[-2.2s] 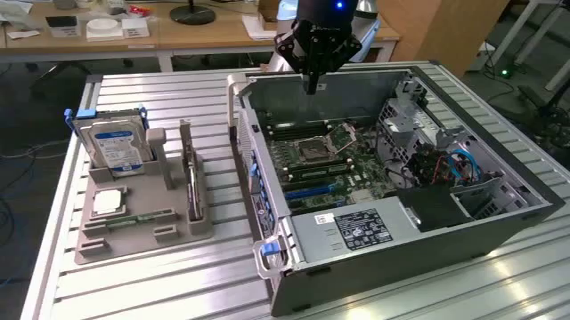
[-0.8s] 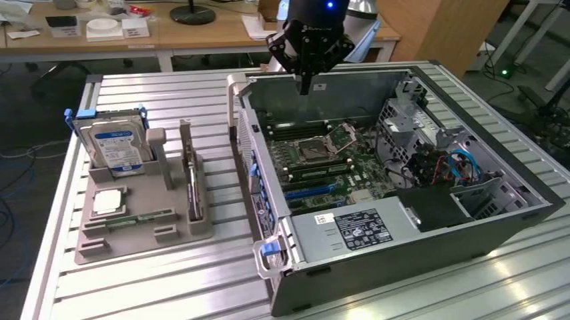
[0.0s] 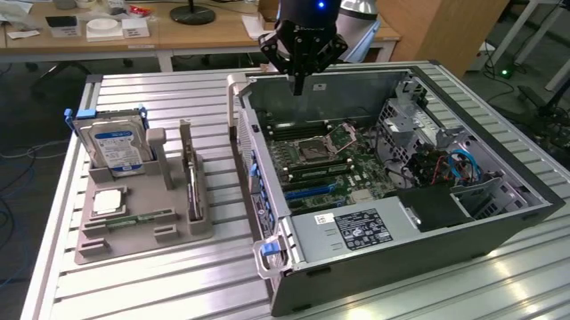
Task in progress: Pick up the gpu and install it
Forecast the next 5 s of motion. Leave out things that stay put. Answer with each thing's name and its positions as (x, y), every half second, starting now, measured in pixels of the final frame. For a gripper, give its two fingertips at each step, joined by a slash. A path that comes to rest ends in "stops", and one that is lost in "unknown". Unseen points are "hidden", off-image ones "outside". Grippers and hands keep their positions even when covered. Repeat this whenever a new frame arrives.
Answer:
gripper: (295, 92)/(295, 92) (292, 93)/(292, 93) (290, 93)/(289, 93) (287, 93)/(287, 93) (284, 93)/(284, 93) (282, 94)/(282, 94) (279, 94)/(279, 94) (277, 94)/(276, 94) (274, 94)/(274, 94) (272, 95)/(271, 95) (269, 95)/(268, 95)

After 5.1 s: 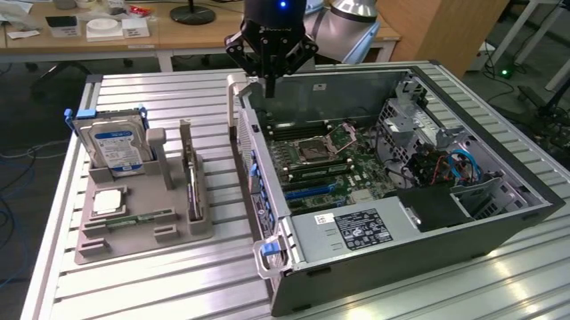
gripper: (268, 95)/(268, 95) (265, 95)/(265, 95) (262, 95)/(262, 95) (259, 96)/(259, 96) (257, 96)/(256, 96) (255, 96)/(255, 96) (252, 96)/(252, 96) (249, 97)/(249, 97) (246, 97)/(246, 97) (243, 97)/(243, 97) (240, 98)/(240, 98)

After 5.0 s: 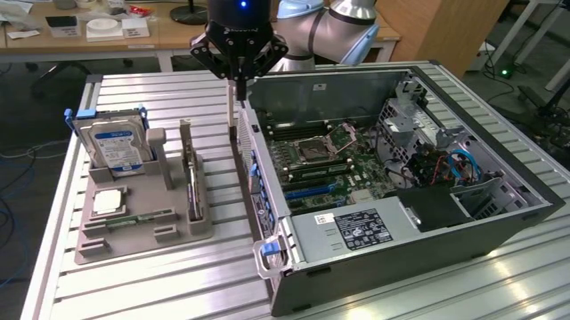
gripper: (240, 98)/(240, 98) (238, 98)/(238, 98) (235, 98)/(235, 98) (232, 98)/(232, 99) (228, 99)/(228, 99) (225, 99)/(225, 99) (222, 100)/(222, 100) (219, 100)/(219, 100) (216, 100)/(216, 100) (214, 100)/(213, 100) (211, 101)/(211, 101)

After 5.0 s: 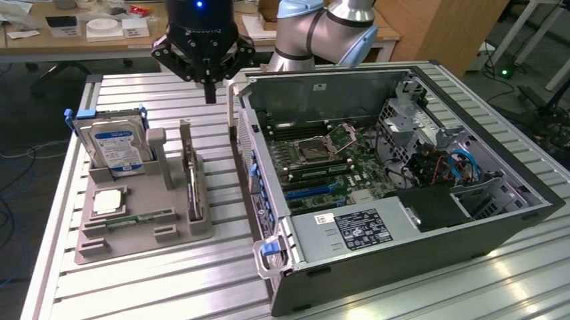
gripper: (211, 101)/(211, 101) (208, 101)/(208, 101) (205, 101)/(205, 101) (202, 102)/(202, 102) (199, 102)/(199, 102) (196, 103)/(196, 103) (192, 103)/(192, 103) (189, 104)/(189, 104) (186, 104)/(186, 104) (182, 105)/(182, 105) (178, 105)/(178, 105)

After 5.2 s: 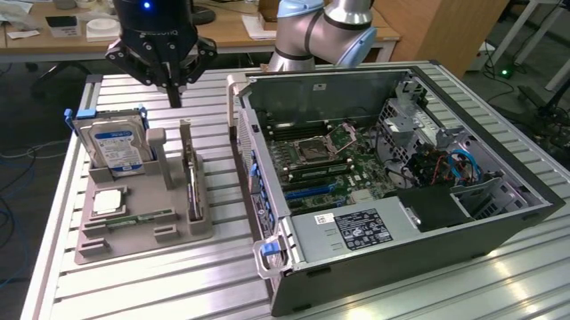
gripper: (176, 105)/(176, 105) (172, 106)/(172, 106) (172, 106)/(172, 106) (172, 106)/(172, 106) (172, 106)/(171, 106) (172, 106)/(171, 106) (178, 106)/(165, 106) (184, 105)/(158, 106) (187, 104)/(155, 106) stops

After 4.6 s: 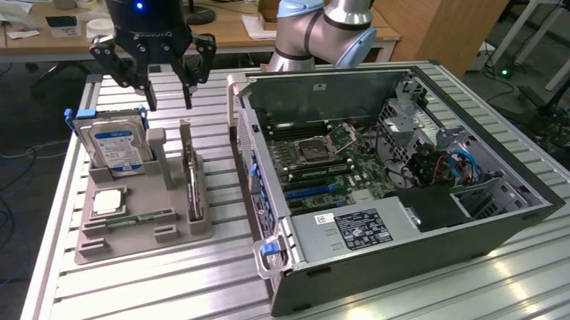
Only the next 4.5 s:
gripper: (188, 106)/(155, 108) (188, 108)/(155, 110) (188, 110)/(156, 112) (188, 111)/(156, 114) (188, 112)/(156, 115) (188, 113)/(156, 116) (188, 114)/(156, 117) (189, 116)/(157, 118) stops

